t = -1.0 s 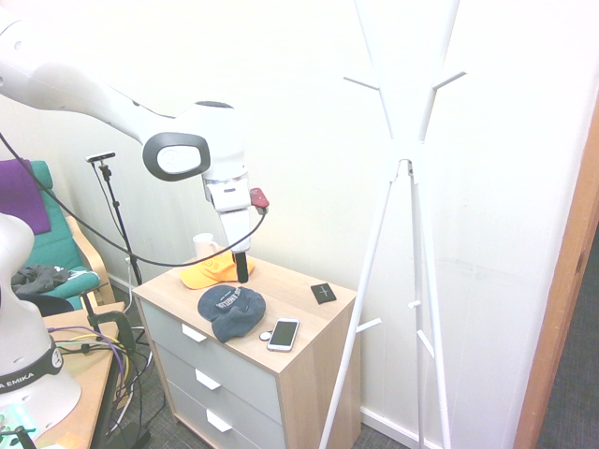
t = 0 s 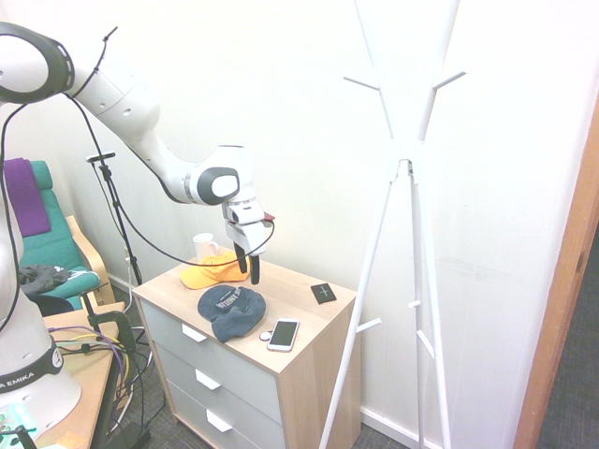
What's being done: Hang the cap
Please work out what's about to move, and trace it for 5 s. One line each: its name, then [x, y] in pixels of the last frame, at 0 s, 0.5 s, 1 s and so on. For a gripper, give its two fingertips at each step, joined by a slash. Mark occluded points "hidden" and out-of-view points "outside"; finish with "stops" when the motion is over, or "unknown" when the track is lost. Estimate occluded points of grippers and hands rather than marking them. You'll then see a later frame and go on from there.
dark blue baseball cap: [232, 312] [232, 312] [233, 312] [235, 312] [240, 305] [251, 288] [274, 244] [304, 188] [334, 134] [364, 80] [365, 94]
gripper: [256, 280]/[245, 270] [254, 300]/[242, 292] [260, 309]/[247, 303] [263, 308]/[252, 303] [262, 306]/[256, 303] [257, 275]/[257, 275] [270, 223]/[270, 224] [301, 136]/[301, 137] [323, 41]/[323, 43] [357, 32]/[357, 34] [363, 57]/[363, 59]

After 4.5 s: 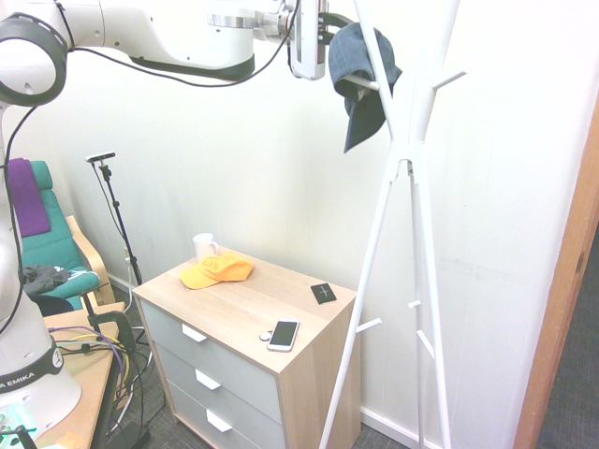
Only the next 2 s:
dark blue baseball cap: [364, 80] [365, 94] [366, 108] [365, 117] [353, 142]
gripper: [357, 32]/[357, 34] [363, 57]/[363, 59] [362, 48]/[360, 67] [363, 43]/[360, 75] [337, 65]/[326, 94]

